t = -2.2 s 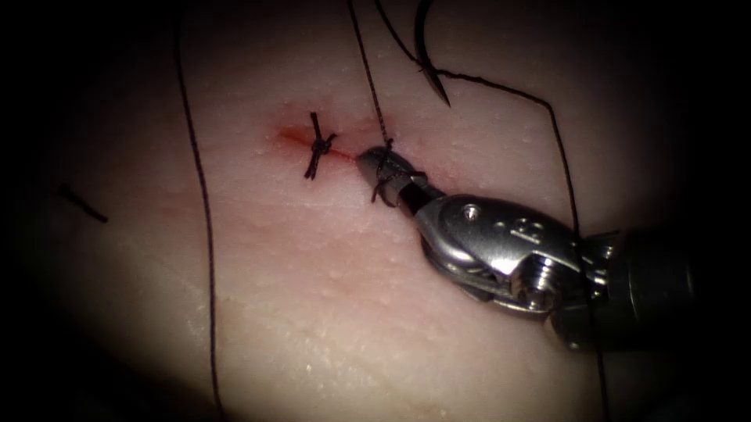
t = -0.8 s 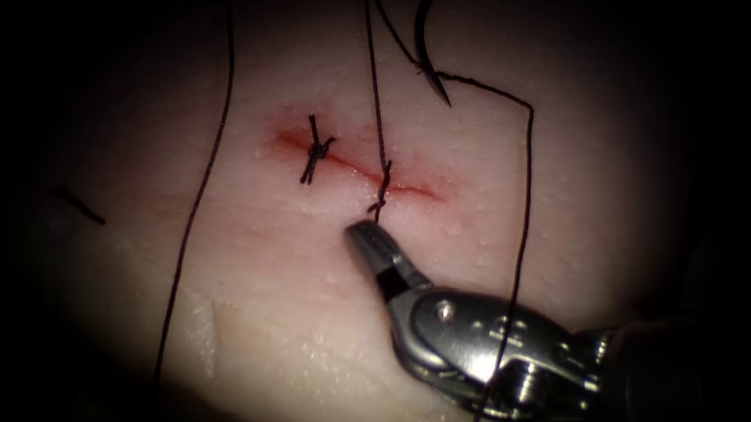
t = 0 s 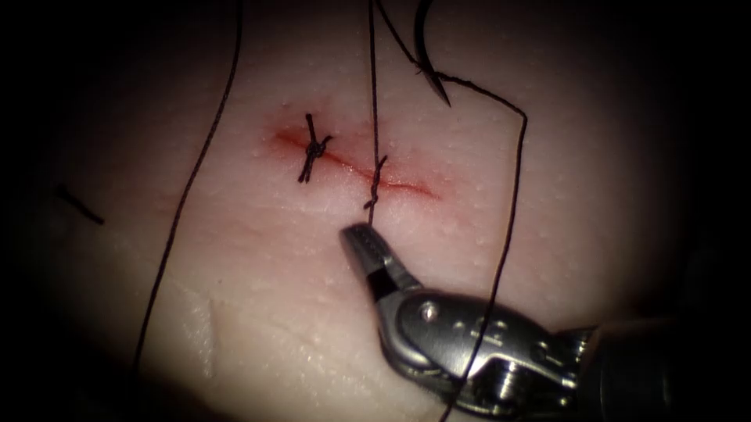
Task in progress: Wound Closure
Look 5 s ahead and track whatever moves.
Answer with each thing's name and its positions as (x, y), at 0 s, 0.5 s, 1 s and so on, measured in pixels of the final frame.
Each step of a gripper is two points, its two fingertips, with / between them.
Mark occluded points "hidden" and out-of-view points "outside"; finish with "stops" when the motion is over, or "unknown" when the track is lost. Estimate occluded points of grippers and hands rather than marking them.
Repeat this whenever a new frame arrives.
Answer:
black suture thread: (377, 164) (381, 166) (383, 163) (385, 159) (367, 149) (352, 145) (364, 165) (366, 159) (368, 146) (379, 148) (383, 157)
short black suture tail: (370, 222) (360, 248) (364, 249) (373, 243) stops
left gripper: outside outside outside (279, 4)/(279, 13) (272, 87)/(273, 101) (271, 170)/(272, 188) (300, 164)/(302, 181) (319, 139)/(320, 155) (329, 106)/(330, 122) (339, 87)/(340, 102) (344, 90)/(345, 106)
right gripper: (345, 232)/(361, 225) (318, 274)/(338, 259) (335, 247)/(367, 204) (364, 202)/(408, 127) (360, 156)/(387, 110) (344, 114)/(350, 103) (311, 84)/(316, 72) (310, 84)/(313, 69) (324, 100)/(323, 83) (337, 160)/(331, 145) (372, 219)/(347, 190)

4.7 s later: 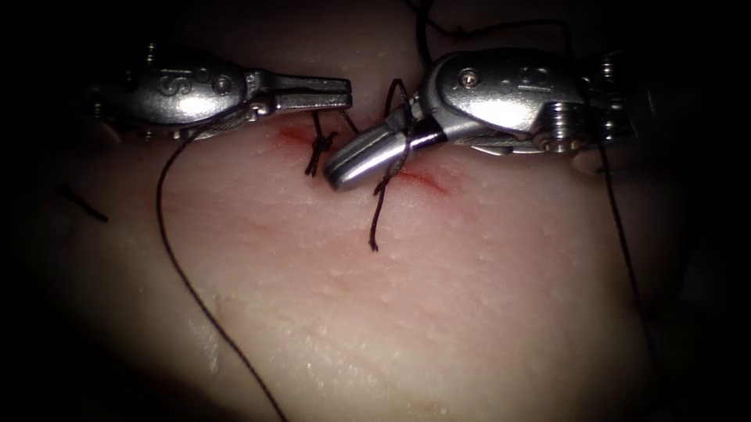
black suture thread: (383, 152) (383, 161) (381, 167) (374, 173) (362, 180) (350, 201) (338, 232) stops
short black suture tail: (374, 241) (374, 241) (374, 241) (358, 235) (360, 211) (373, 177) (381, 143) (387, 140) (385, 134) (401, 127) (418, 120)
left gripper: (350, 87)/(351, 102) (340, 93)/(340, 109) (339, 98)/(339, 114) (338, 102)/(338, 117) (317, 131)/(317, 147) (270, 237)/(270, 255) (215, 383)/(214, 403) outside outside outside outside
right gripper: (336, 185)/(329, 171) (395, 241)/(359, 203) (395, 263)/(354, 221) (369, 251)/(348, 229) (366, 223)/(356, 209) (380, 191)/(370, 176) (391, 159)/(381, 144) (397, 147)/(388, 132) (395, 143)/(386, 128) (406, 145)/(385, 110) (416, 146)/(384, 92)

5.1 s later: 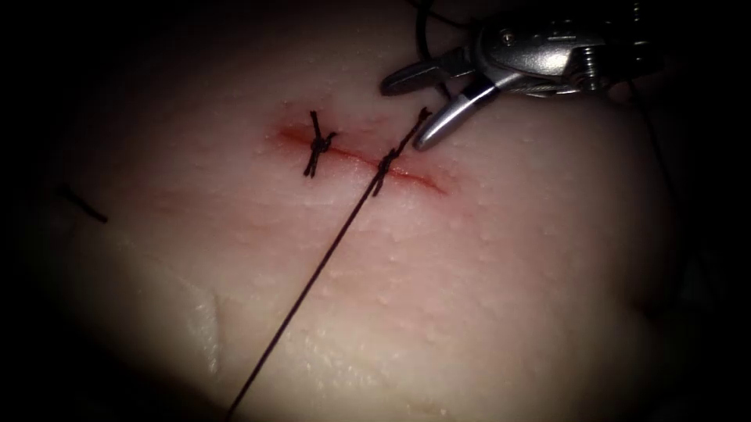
black suture thread: (341, 234) (322, 223) (342, 229) (377, 207) (379, 196) (383, 183) (385, 181) (389, 178) (391, 173) (387, 174) (379, 173)
short black suture tail: (421, 118) (434, 121) (435, 123) (439, 121) (438, 122) hidden hidden hidden hidden (430, 129) (411, 133)
left gripper: outside (181, 302)/(180, 332) (286, 40)/(287, 63) (393, 0)/(393, 3) (402, 36)/(402, 49) (376, 118)/(376, 135) (377, 164)/(377, 181) (398, 168)/(398, 184) (409, 165)/(409, 181) (389, 142)/(389, 157) (357, 47)/(357, 62)
right gripper: (418, 147)/(384, 88) (470, 111)/(441, 48) (412, 116)/(414, 95) (353, 162)/(361, 118) (333, 156)/(348, 106) (347, 138)/(374, 87) (372, 132)/(408, 96) (386, 126)/(427, 107) (404, 121)/(438, 118) (398, 125)/(411, 124) (381, 134)/(395, 129)

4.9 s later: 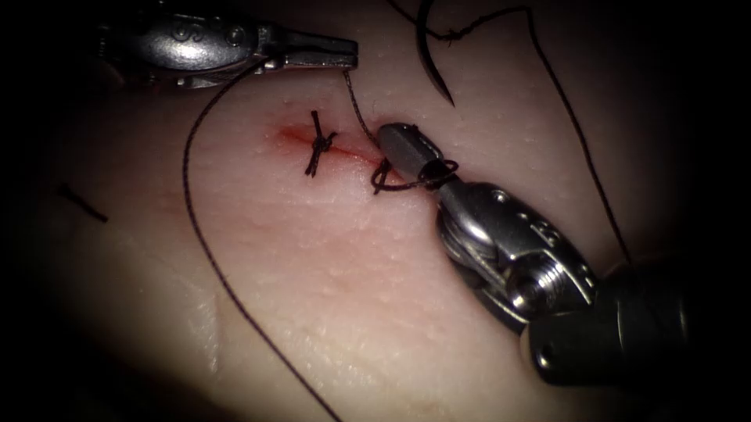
black suture thread: (378, 176) (381, 163) (383, 160) (380, 162) (384, 162) (387, 164) (386, 169) stops
short black suture tail: (413, 129) (403, 151) hidden hidden hidden (380, 209) (380, 210) (378, 204) stops
right gripper: (383, 130)/(397, 125) (373, 151)/(387, 146) (376, 175)/(388, 169) (379, 189)/(391, 184) (386, 199)/(400, 193) (380, 224)/(448, 183) (360, 124)/(419, 90) (343, 135)/(399, 99) (322, 140)/(374, 98) (305, 135)/(354, 87) (292, 128)/(340, 76)

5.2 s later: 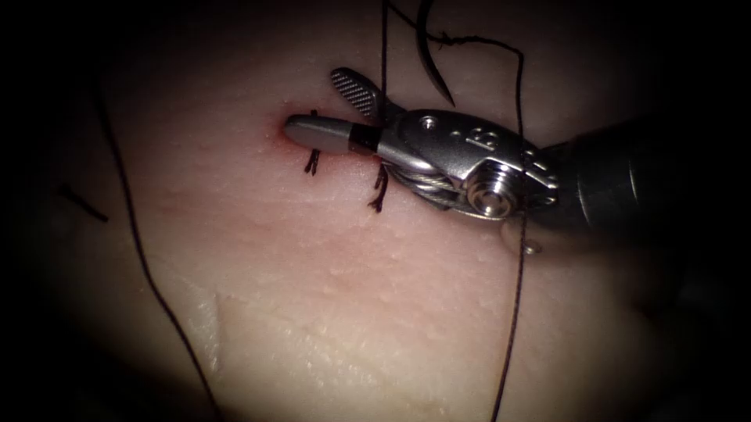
black suture thread: (383, 171) (376, 178) (370, 190) (370, 195) (370, 192) (374, 184) (378, 176) (373, 185) stops
left gripper: outside outside outside outside (178, 0)/(173, 30) (190, 42)/(204, 148) (201, 84)/(235, 266) (221, 143)/(252, 325) (375, 123)/(404, 236) (396, 171)/(405, 234) (392, 172)/(397, 228)
right gripper: (286, 125)/(334, 71) (291, 107)/(327, 69) (313, 84)/(324, 71) (434, 176)/(475, 111) (495, 246)/(529, 171) (519, 247)/(556, 160) (543, 249)/(582, 149) (431, 250)/(472, 156) (427, 257)/(461, 162) (425, 269)/(448, 168) (425, 261)/(448, 163)

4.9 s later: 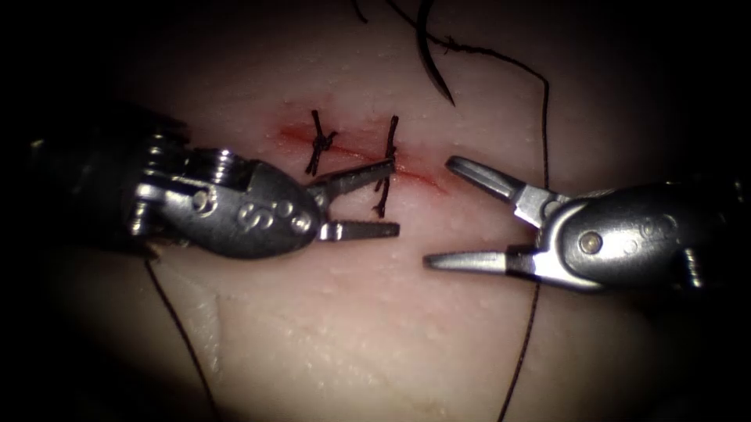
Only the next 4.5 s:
black suture thread: (373, 185) (373, 185) (359, 187) (343, 188) (328, 188) (321, 188) (317, 188) (319, 187) (330, 186) (336, 185)
short black suture tail: (380, 207) (383, 206) (379, 192) (375, 181) (373, 180) (375, 182) (373, 184) (358, 179) (277, 163) (215, 125)
left gripper: (393, 166)/(399, 230) (387, 195)/(388, 219) (381, 181)/(382, 199) (374, 171)/(375, 186) (371, 172)/(372, 187) (373, 175)/(374, 189) (372, 178)/(373, 192) (356, 176)/(357, 190) (272, 162)/(273, 176) (208, 124)/(210, 138)
right gripper: (425, 260)/(448, 162) (424, 266)/(446, 168) (395, 241)/(416, 147) (356, 216)/(376, 126) (317, 200)/(332, 113) (306, 196)/(315, 110) (301, 185)/(305, 111) (320, 176)/(323, 151) (413, 220)/(433, 145) (515, 252)/(543, 160)

